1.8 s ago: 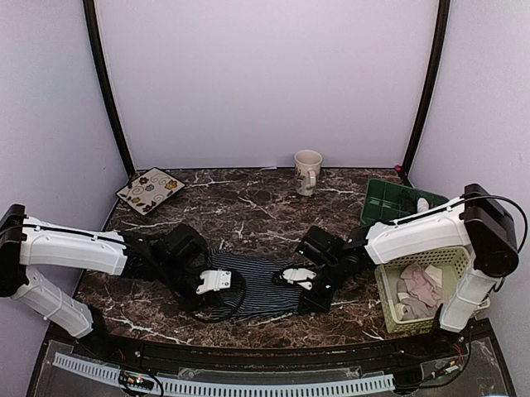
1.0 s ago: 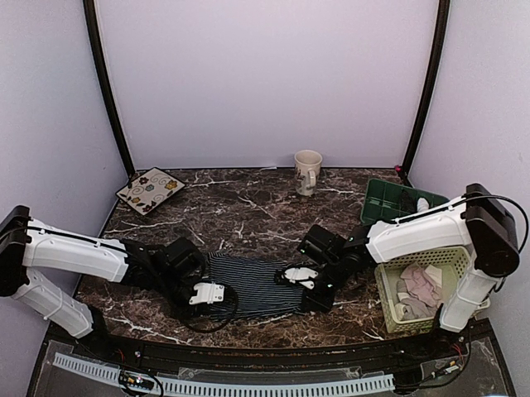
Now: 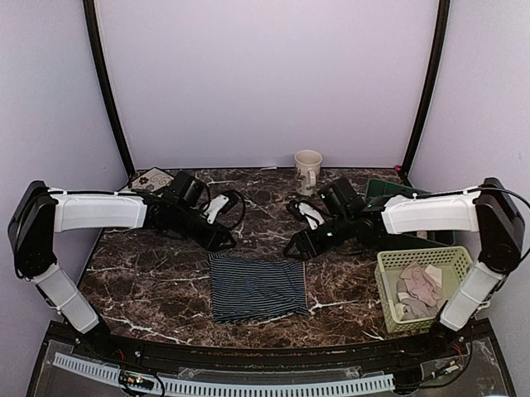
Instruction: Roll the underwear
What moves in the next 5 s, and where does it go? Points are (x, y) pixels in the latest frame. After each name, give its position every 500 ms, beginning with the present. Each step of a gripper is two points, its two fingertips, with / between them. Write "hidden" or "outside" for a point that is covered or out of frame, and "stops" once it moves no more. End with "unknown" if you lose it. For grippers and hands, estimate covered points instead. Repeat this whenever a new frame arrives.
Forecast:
navy striped underwear: (258, 288) (257, 288) (252, 285) (248, 281) (244, 277) stops
robot's left gripper: (228, 241)/(235, 245) (212, 261)/(215, 262) (206, 245)/(216, 250) (210, 278)/(217, 281) (202, 283)/(211, 289) (198, 263)/(202, 281) (196, 266)/(199, 283) (196, 283)/(196, 298) (202, 303)/(198, 317) (207, 301)/(204, 315) (209, 297)/(205, 313)
robot's right gripper: (285, 253)/(298, 246) (289, 269)/(298, 266) (288, 253)/(298, 250) (269, 293)/(275, 289) (272, 298)/(281, 286) (279, 306)/(283, 288) (279, 313)/(283, 298) (282, 305)/(282, 304) stops

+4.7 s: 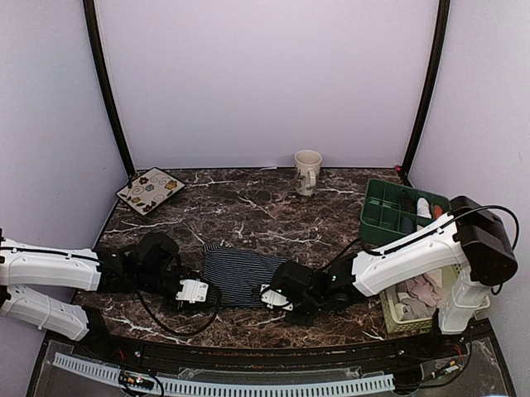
navy striped underwear: (244, 279) (244, 279) (242, 288) (246, 293) (246, 284) (244, 278) (246, 278) (246, 299) (244, 301) stops
robot's left gripper: (209, 289)/(206, 306) (209, 299)/(208, 305) (201, 310)/(200, 311) (201, 300)/(201, 302) (203, 286)/(203, 287) (204, 280)/(204, 281) (207, 280)/(207, 281) (201, 310)/(201, 311) (196, 304)/(195, 305) (198, 293)/(198, 294) (199, 290)/(199, 291)
robot's right gripper: (285, 307)/(285, 306) (285, 307)/(285, 307) (286, 319)/(286, 319) (292, 322)/(292, 321) (293, 299)/(293, 298) (287, 274)/(287, 274) (295, 287)/(295, 287) (296, 324)/(296, 324) (294, 318)/(294, 318) (289, 306)/(289, 306) (287, 296)/(288, 296)

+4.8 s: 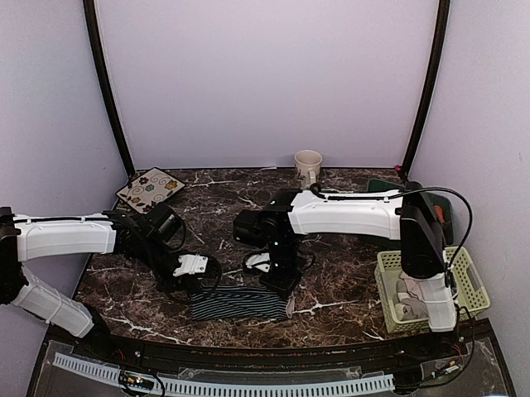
navy striped underwear: (241, 303) (241, 302) (241, 302) (241, 302) (241, 301) (241, 301) (241, 301) (244, 296) (245, 288) stops
robot's left gripper: (199, 290)/(199, 291) (199, 294)/(199, 295) (202, 290)/(202, 291) (203, 289)/(203, 290) (197, 252)/(200, 278) (192, 229)/(209, 253) (197, 275)/(209, 282) (208, 276)/(212, 278) (210, 241)/(226, 251) (189, 238)/(214, 242) (185, 289)/(208, 281)
robot's right gripper: (286, 298)/(286, 297) (288, 296)/(288, 296) (291, 304)/(291, 304) (286, 295)/(291, 289) (288, 266)/(305, 254) (287, 273)/(303, 267) (277, 287)/(290, 283) (283, 289)/(287, 287) (286, 275)/(303, 270) (280, 232)/(300, 236) (281, 266)/(301, 269)

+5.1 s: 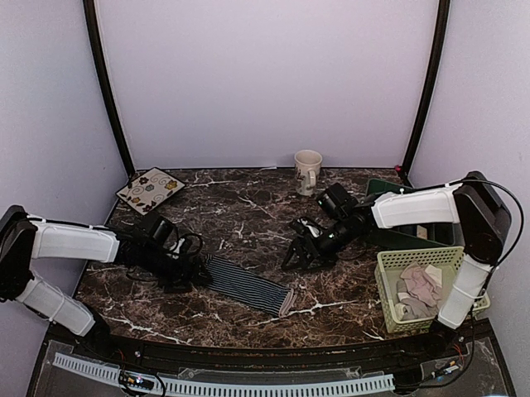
navy striped underwear: (245, 286) (255, 280) (254, 262) (254, 263) (253, 266) (252, 269) (252, 271) stops
robot's left gripper: (192, 290)/(212, 281) (222, 263)/(224, 262) (230, 232)/(242, 232) (207, 236)/(223, 241) (220, 271)/(224, 297) (240, 287)/(237, 315) (252, 293)/(249, 314) (251, 299)/(250, 302) (250, 310)/(250, 312) (255, 306)/(255, 307) (255, 306)/(255, 306)
robot's right gripper: (283, 269)/(302, 271) (286, 277)/(305, 279) (279, 275)/(294, 279) (263, 285)/(270, 287) (267, 291)/(278, 294) (244, 280)/(251, 282) (249, 292)/(253, 293) (250, 294)/(253, 294) (279, 294)/(290, 285) (271, 317)/(279, 295) (258, 318)/(262, 295)

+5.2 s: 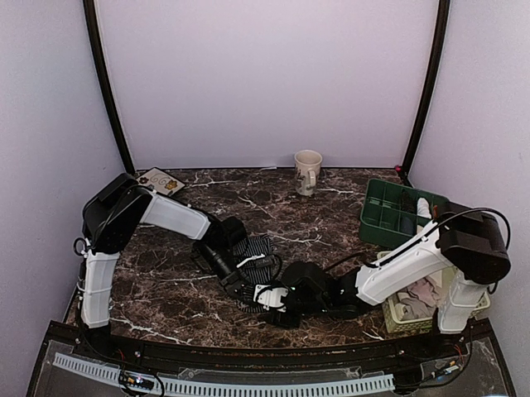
navy striped underwear: (253, 274) (254, 273) (253, 282) (252, 286) (253, 285) (253, 285) (253, 286) (254, 289) (255, 290) stops
robot's left gripper: (255, 306)/(255, 306) (253, 300)/(254, 301) (219, 254)/(222, 262) (226, 292)/(227, 310) (245, 310)/(244, 323) (248, 314)/(247, 318) (250, 313)/(250, 316) (252, 317)/(252, 318) (251, 316)/(251, 318) (229, 262)/(233, 273) (191, 201)/(208, 228)
robot's right gripper: (259, 318)/(262, 296) (259, 307)/(259, 304) (255, 319)/(255, 316) (253, 317)/(254, 316) (254, 314)/(255, 314) (265, 297)/(271, 293) (278, 315)/(284, 296) (259, 326)/(262, 305) (260, 320)/(260, 315) (258, 324)/(258, 321) (255, 325)/(255, 322)

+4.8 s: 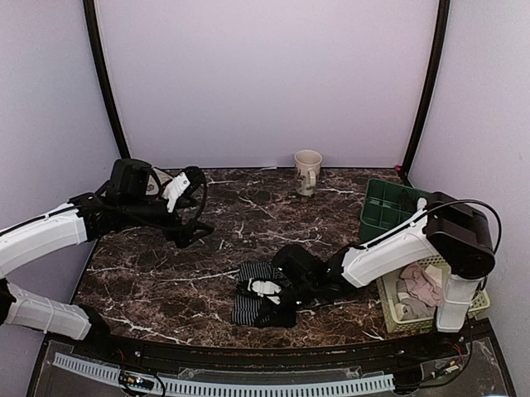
robot's left gripper: (197, 204)/(213, 230) (210, 267)/(214, 306) (242, 305)/(237, 332) (250, 307)/(248, 323) (249, 315)/(248, 323) (244, 316)/(243, 322) (246, 311)/(246, 313) (246, 310)/(246, 311) (246, 310)/(246, 311) (245, 309)/(245, 310) (219, 247)/(221, 257)
robot's right gripper: (256, 325)/(256, 322) (256, 322)/(256, 320) (255, 320)/(255, 319) (255, 319)/(256, 319) (264, 309)/(267, 306) (306, 236)/(320, 224) (328, 231)/(348, 210) (286, 322)/(289, 300) (252, 321)/(252, 299) (250, 312)/(250, 307) (254, 325)/(255, 320)

